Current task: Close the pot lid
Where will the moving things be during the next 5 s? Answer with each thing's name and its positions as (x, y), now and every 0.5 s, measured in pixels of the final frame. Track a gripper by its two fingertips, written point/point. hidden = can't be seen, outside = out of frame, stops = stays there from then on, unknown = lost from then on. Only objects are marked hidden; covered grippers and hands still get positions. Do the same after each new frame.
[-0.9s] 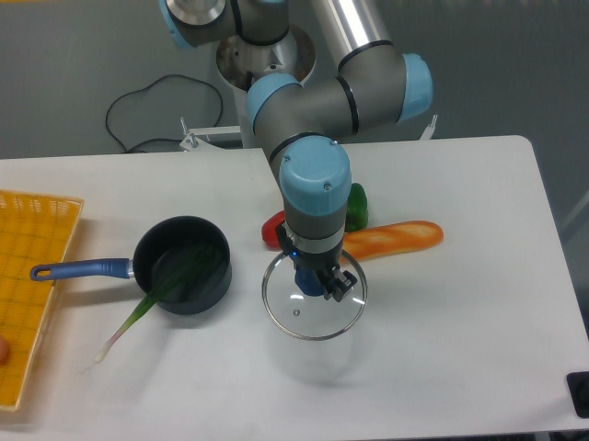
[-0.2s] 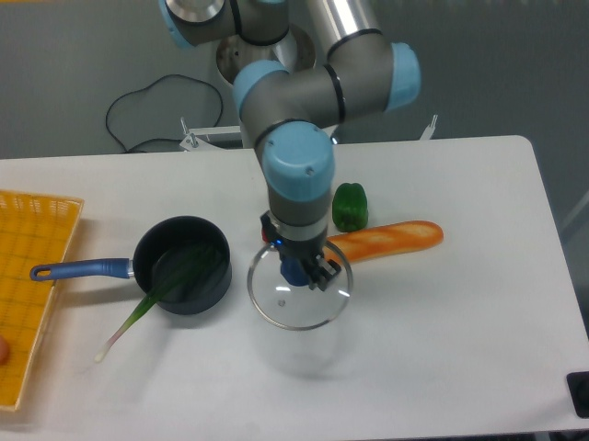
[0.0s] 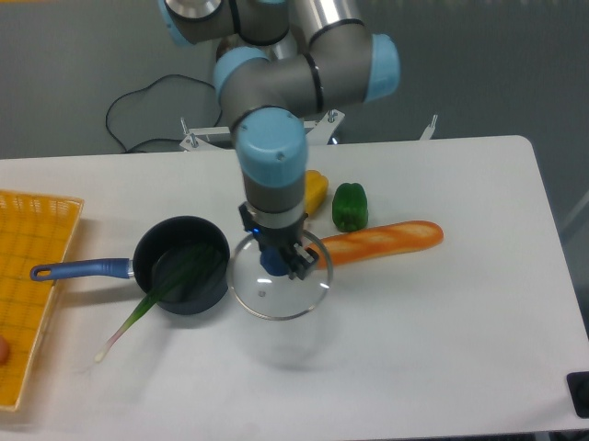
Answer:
glass pot lid with blue knob: (279, 274) (225, 255) (196, 256) (183, 256) (177, 258) (178, 258) (179, 257) (179, 257) (178, 260) stops
gripper: (289, 269)/(274, 255) (232, 249)/(216, 238) (203, 251)/(186, 242) (190, 249)/(173, 241) (181, 252)/(165, 243) (182, 254)/(166, 246) (185, 252)/(169, 244) (186, 253)/(168, 243) (193, 255)/(160, 238) (198, 258)/(157, 237) (211, 263)/(165, 244)

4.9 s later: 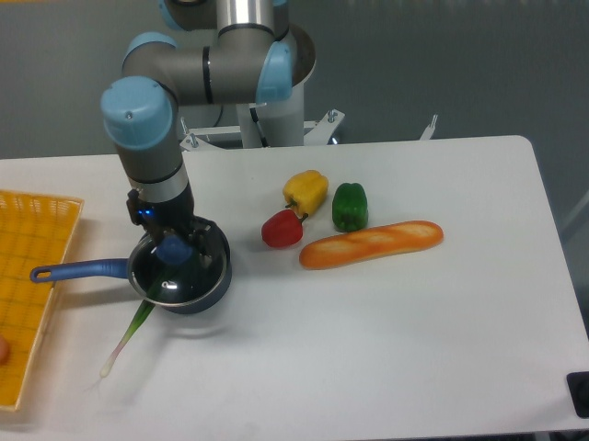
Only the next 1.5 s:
gripper: (204, 263)/(160, 243) (233, 266)/(185, 249) (278, 261)/(227, 245) (353, 259)/(303, 241)

